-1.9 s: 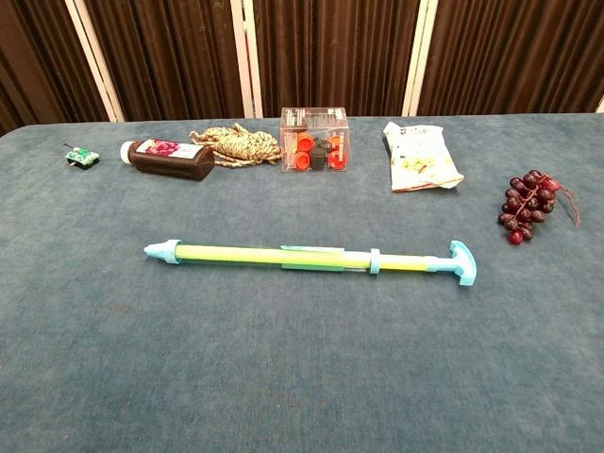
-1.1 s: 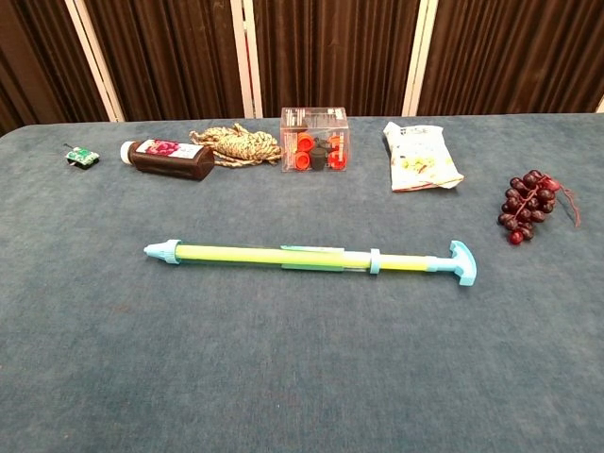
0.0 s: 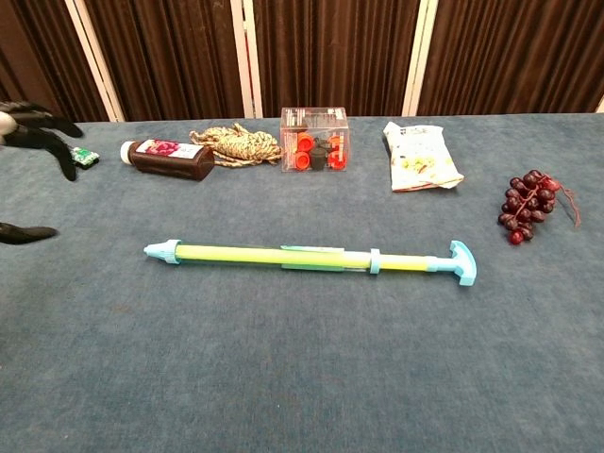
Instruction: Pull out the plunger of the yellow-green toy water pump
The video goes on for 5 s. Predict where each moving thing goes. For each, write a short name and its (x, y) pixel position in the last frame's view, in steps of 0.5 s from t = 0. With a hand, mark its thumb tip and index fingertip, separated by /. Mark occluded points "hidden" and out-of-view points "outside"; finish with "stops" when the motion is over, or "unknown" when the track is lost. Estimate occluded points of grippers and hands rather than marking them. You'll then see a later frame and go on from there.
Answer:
yellow-green toy water pump: (311, 258) (311, 258) (311, 258) (311, 258) (308, 254) (299, 239) (313, 251) (332, 251) (338, 249) stops
left robot hand: (56, 231)/(73, 178) (135, 243)/(141, 200) (182, 253)/(183, 219) (196, 269)/(193, 237) (205, 270)/(196, 245) (209, 267)/(193, 243) (210, 260)/(198, 231) (231, 253)/(217, 222) (237, 249)/(223, 219) stops
right robot hand: outside outside outside outside outside outside outside outside (557, 293)/(549, 242) (508, 290)/(508, 248) (480, 293)/(484, 258)

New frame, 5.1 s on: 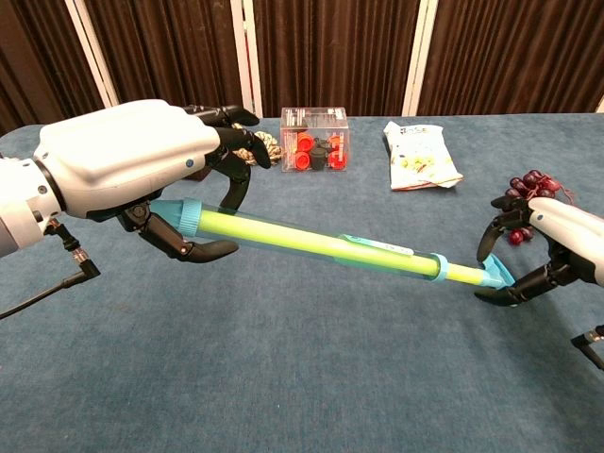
yellow-green toy water pump: (337, 248) (341, 253) (343, 250) (344, 237) (348, 216) (356, 204) (365, 189) (373, 177) (376, 175) (385, 198) (399, 289)
left robot hand: (237, 246)/(224, 215) (240, 248)/(226, 218) (237, 243)/(224, 213) (229, 232)/(217, 201) (214, 221)/(203, 186) (195, 215)/(185, 182) (163, 214)/(154, 187) (121, 219)/(113, 195) (113, 222)/(106, 199) (103, 234)/(115, 191) (68, 267)/(125, 145)
right robot hand: (476, 293)/(480, 260) (475, 302)/(483, 278) (473, 297)/(486, 280) (485, 284)/(506, 276) (514, 263)/(546, 262) (548, 244)/(581, 241) (579, 219)/(602, 213) outside outside outside outside

